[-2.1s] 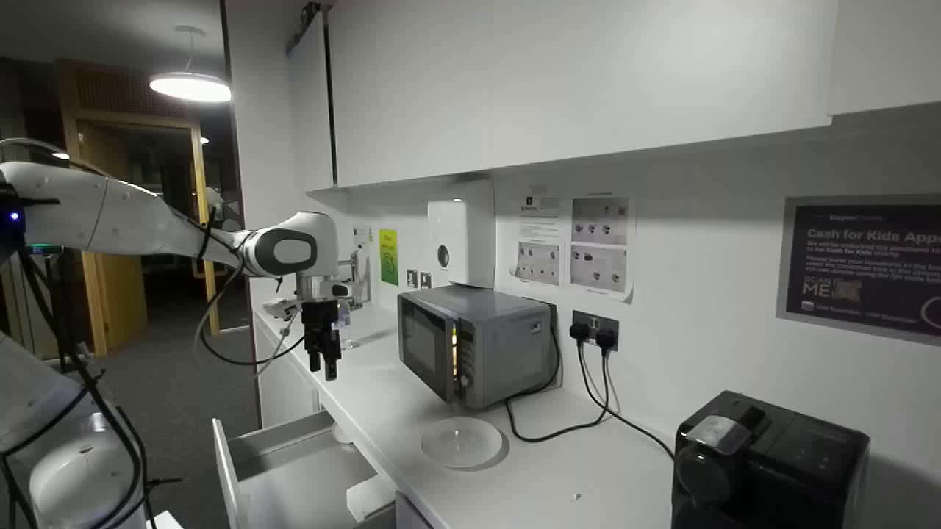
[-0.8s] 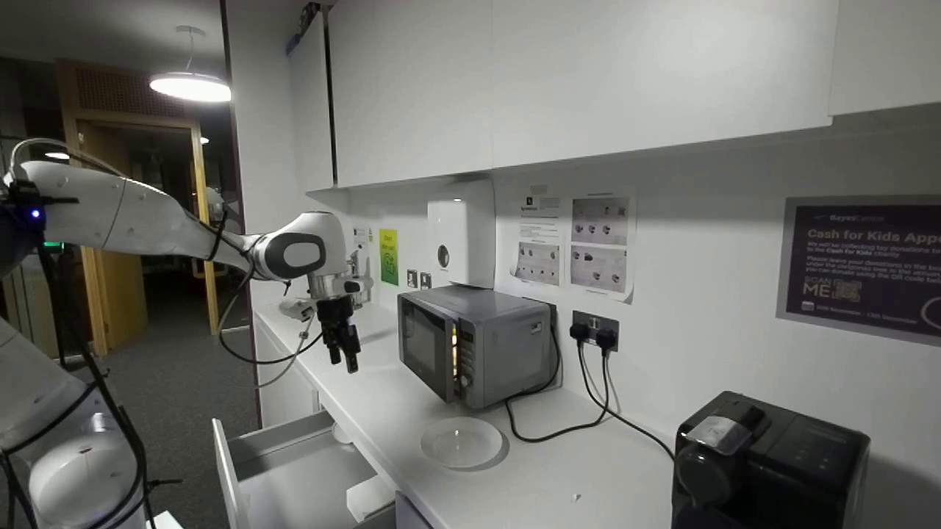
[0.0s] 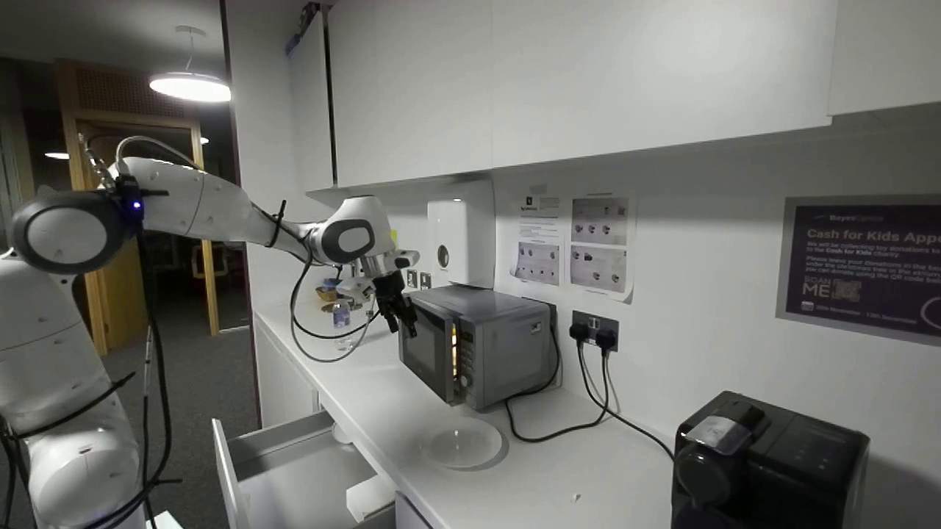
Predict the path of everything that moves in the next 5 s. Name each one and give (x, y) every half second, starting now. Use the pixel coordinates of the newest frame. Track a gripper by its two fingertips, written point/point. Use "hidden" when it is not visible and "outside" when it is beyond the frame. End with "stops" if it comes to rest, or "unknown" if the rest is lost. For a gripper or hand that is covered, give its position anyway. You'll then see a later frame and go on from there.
microwave door: (423, 345) (423, 345) (423, 345) (423, 345) (423, 345) (422, 346) (411, 348) (393, 350) (373, 350) (360, 346) (355, 343)
gripper: (415, 338)/(397, 332) (438, 316)/(419, 312) (452, 306)/(434, 302) (462, 307)/(443, 303) (465, 314)/(445, 310) (467, 315)/(447, 312) (456, 316)/(435, 315) (429, 321)/(407, 320) (400, 322)/(376, 319) (384, 320)/(360, 315) (374, 317)/(350, 311)

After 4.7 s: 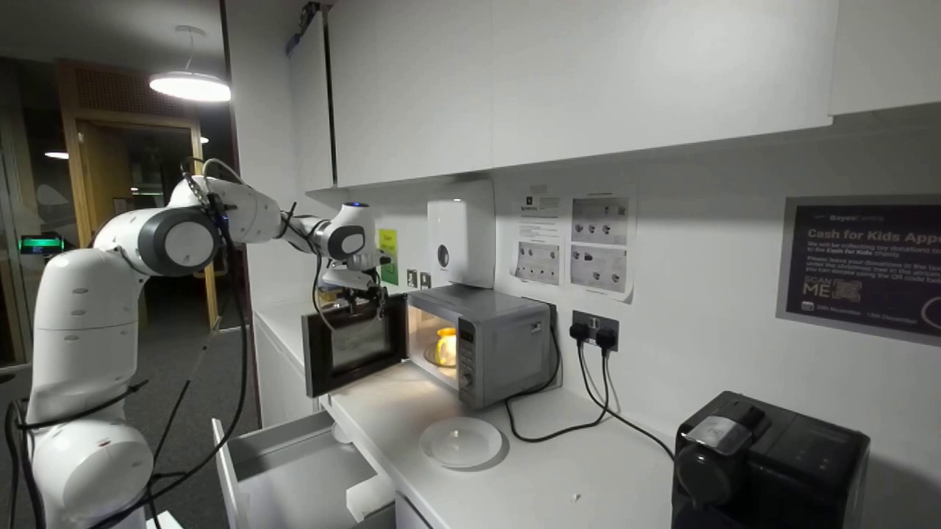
gripper: (380, 318)/(356, 313) (371, 317)/(347, 309) (371, 317)/(347, 309) (380, 322)/(357, 314) (391, 335)/(368, 325) (395, 363)/(371, 353) (409, 374)/(386, 365) (414, 375)/(391, 367) (418, 369)/(395, 364) stops

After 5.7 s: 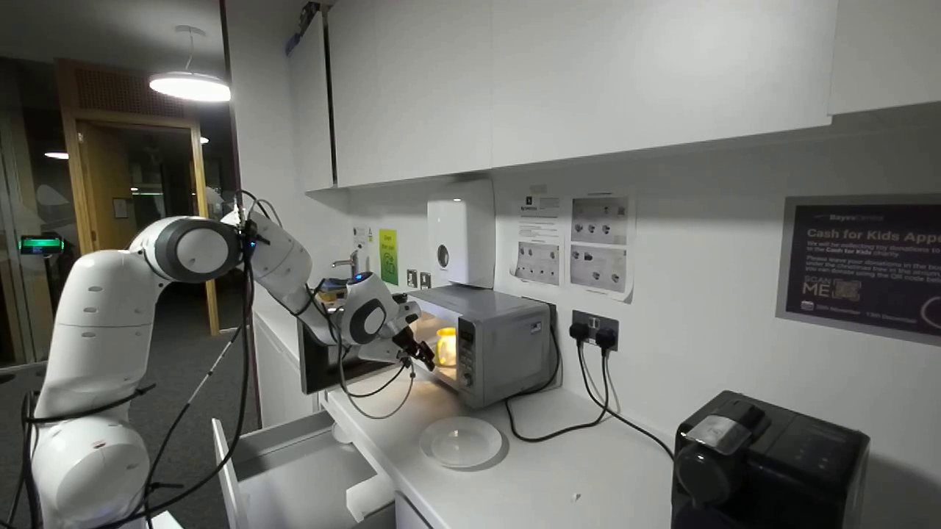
gripper: (432, 368)/(409, 366) (438, 368)/(416, 366) (446, 361)/(424, 359) (451, 354)/(429, 352) (447, 352)/(426, 349) (444, 350)/(431, 347) (439, 349)/(437, 349) (439, 349)/(437, 349) (444, 349)/(435, 348) (447, 346)/(429, 342) (442, 346)/(423, 342)

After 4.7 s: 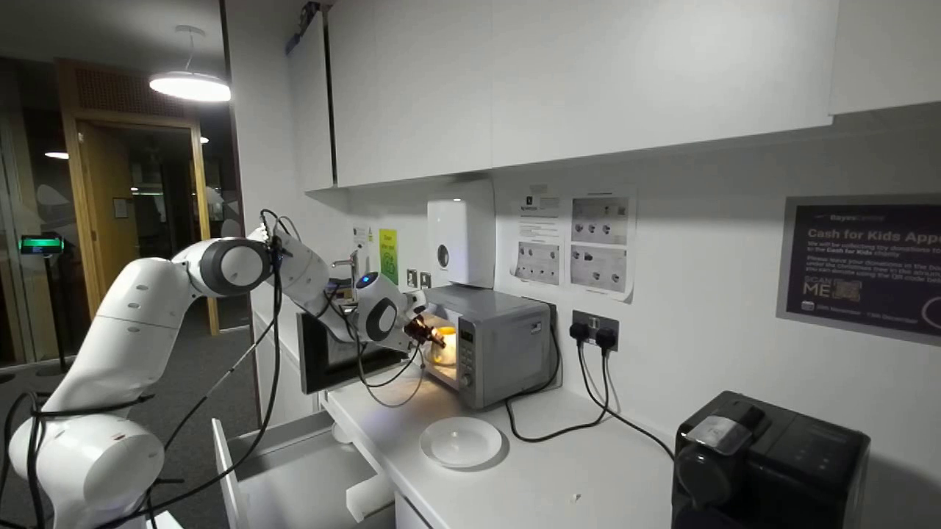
white and yellow mug: (447, 347) (447, 347) (447, 347) (447, 347) (445, 345) (434, 343) (426, 344) (418, 341) (407, 341) (398, 348) (390, 357)
gripper: (443, 346)/(424, 342) (444, 346)/(426, 342) (446, 342)/(438, 341) (442, 341)/(439, 341) (439, 340)/(435, 340) (427, 337)/(423, 336) (418, 337)/(414, 337) (410, 333)/(406, 334) (400, 330)/(396, 331) (388, 339)/(383, 339) (382, 348)/(378, 348)

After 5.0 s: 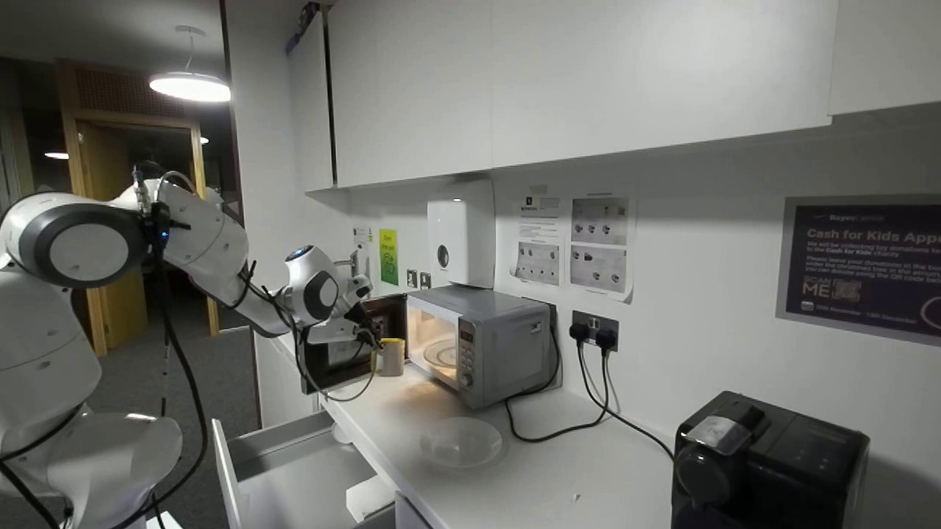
white and yellow mug: (390, 357) (391, 361) (392, 366) (397, 370) (406, 375) (420, 384) (426, 395) (432, 405) (440, 415) (450, 426) (465, 433)
gripper: (382, 348)/(378, 348) (384, 355)/(380, 355) (385, 357)/(381, 356) (385, 359)/(381, 358) (395, 363)/(392, 362) (409, 372)/(406, 371) (415, 386)/(414, 385) (414, 394)/(414, 392) (415, 399)/(414, 397) (426, 406)/(426, 403) (443, 416)/(443, 414)

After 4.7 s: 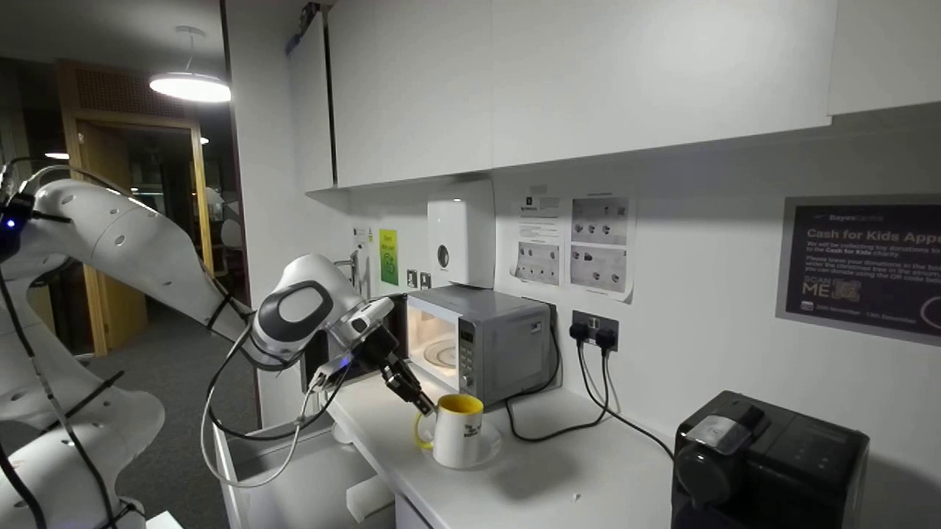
white and yellow mug: (454, 431) (474, 435) (481, 435) (478, 433) (478, 436) (478, 443) (485, 448) (495, 454) (500, 458) (503, 465) (506, 473)
gripper: (432, 412)/(432, 409) (452, 415)/(452, 413) (459, 416)/(458, 415) (456, 415)/(455, 413) (455, 417)/(455, 415) (456, 425)/(455, 424) (461, 431)/(460, 429) (471, 438)/(471, 436) (474, 442)/(475, 439) (478, 450)/(478, 445) (481, 458)/(481, 454)

